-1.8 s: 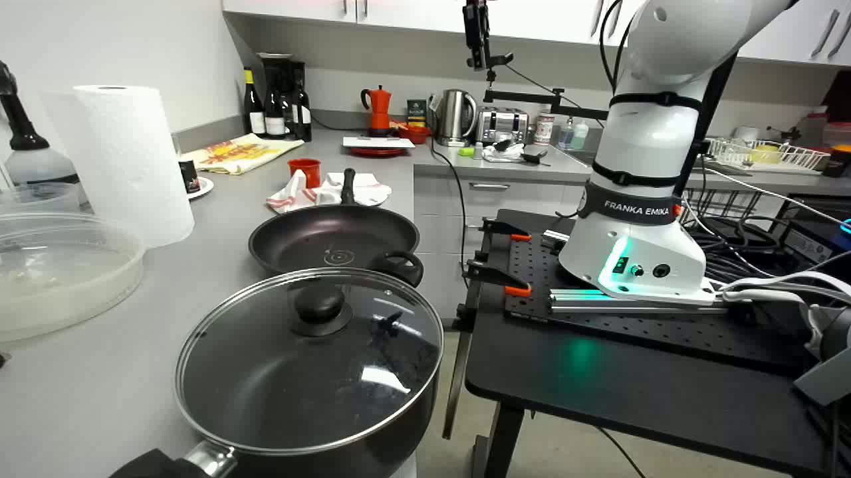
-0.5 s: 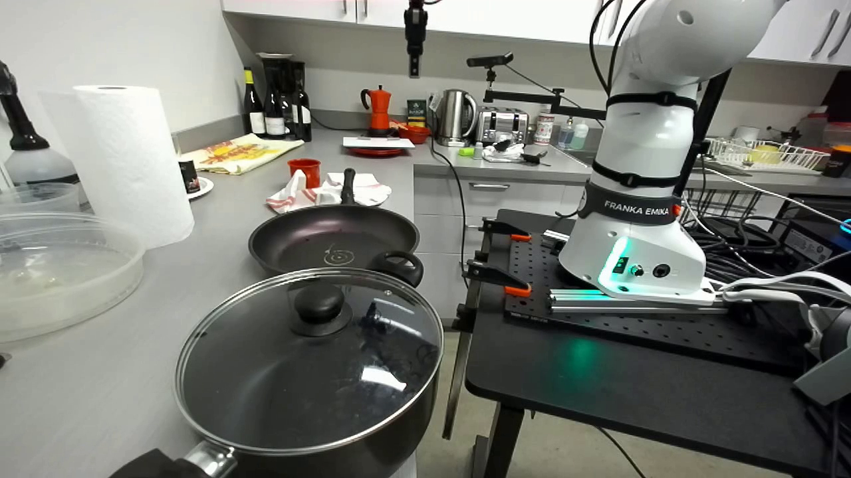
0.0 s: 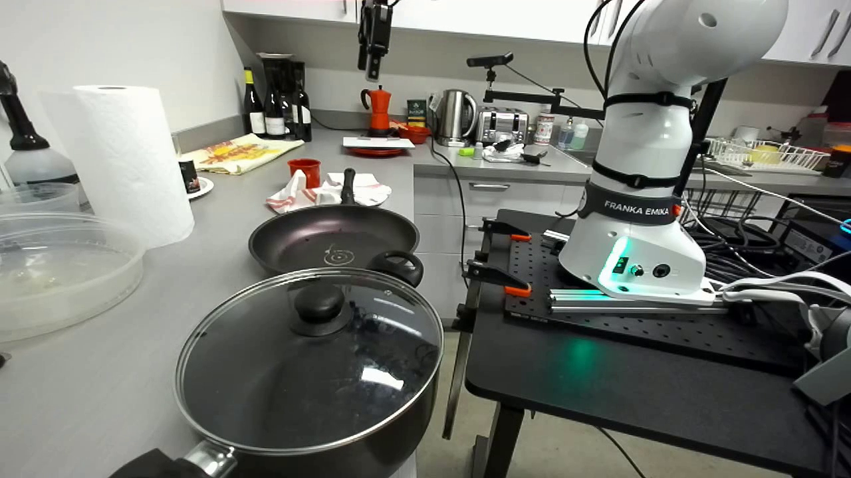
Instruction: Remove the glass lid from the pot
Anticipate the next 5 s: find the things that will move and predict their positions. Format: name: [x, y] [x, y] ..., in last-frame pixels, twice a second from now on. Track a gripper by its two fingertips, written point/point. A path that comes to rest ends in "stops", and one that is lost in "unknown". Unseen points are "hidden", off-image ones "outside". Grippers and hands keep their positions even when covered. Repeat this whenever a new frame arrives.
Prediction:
gripper: [362, 69]/[370, 82] [318, 79]/[335, 92] [303, 119]/[324, 138] [293, 166]/[326, 192] [269, 191]/[311, 221] [261, 222]/[305, 256] [264, 241]/[311, 279] [274, 253]/[320, 293] [285, 268]/[330, 309] [294, 281]/[339, 324] [302, 301]/[334, 333]

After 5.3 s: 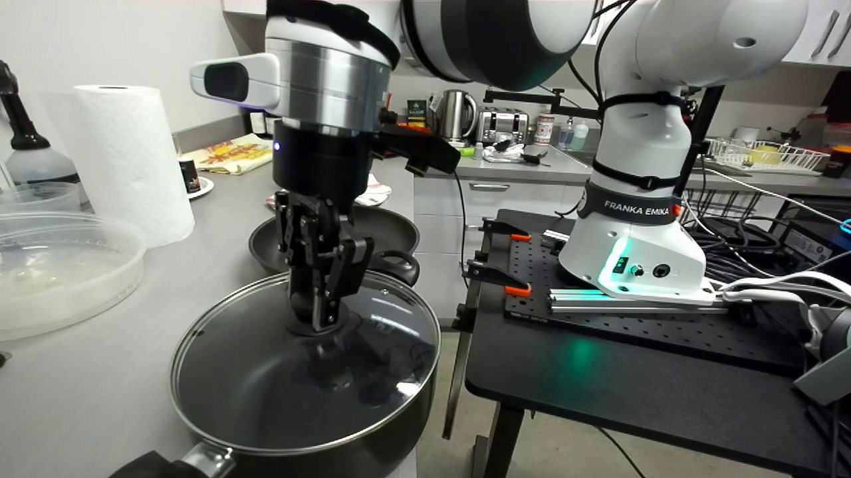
glass lid with black knob: [306, 360] [303, 341] [300, 323] [300, 300] [310, 261] [321, 221] [330, 193] [332, 204] [331, 222] [333, 238] [334, 246]
gripper: [299, 303]/[321, 327] [299, 303]/[321, 327] [300, 285]/[320, 309] [293, 244]/[311, 267] [305, 204]/[312, 221] [318, 177]/[318, 187] [333, 168]/[330, 175] [334, 180]/[329, 186] [333, 201]/[328, 209] [336, 217]/[331, 225] [334, 227]/[330, 237]

